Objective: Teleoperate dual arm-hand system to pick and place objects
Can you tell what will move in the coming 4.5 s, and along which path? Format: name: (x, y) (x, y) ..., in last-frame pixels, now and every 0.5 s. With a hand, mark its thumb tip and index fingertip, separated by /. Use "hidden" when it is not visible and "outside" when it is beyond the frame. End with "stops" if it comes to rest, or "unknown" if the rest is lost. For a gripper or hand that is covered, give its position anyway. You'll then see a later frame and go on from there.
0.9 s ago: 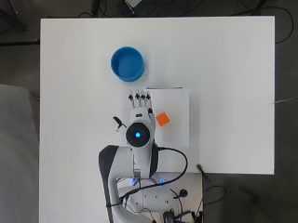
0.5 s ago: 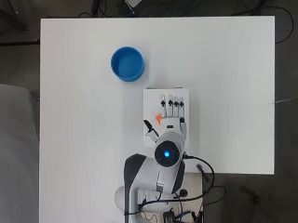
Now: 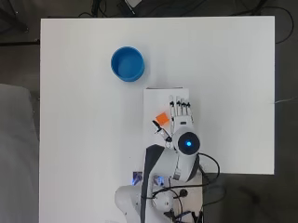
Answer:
orange cube: (163, 119) (163, 119) (161, 109) (159, 100) (127, 66) (119, 59) hidden hidden (124, 62) (124, 62)
five-fingered robot hand: (154, 121)/(171, 96) (149, 116)/(166, 98) (151, 109)/(162, 95) (152, 102)/(159, 92) (120, 69)/(124, 56) (115, 64)/(116, 50) (122, 65)/(127, 50) (119, 65)/(126, 45) (111, 70)/(124, 42) (110, 98)/(122, 68)

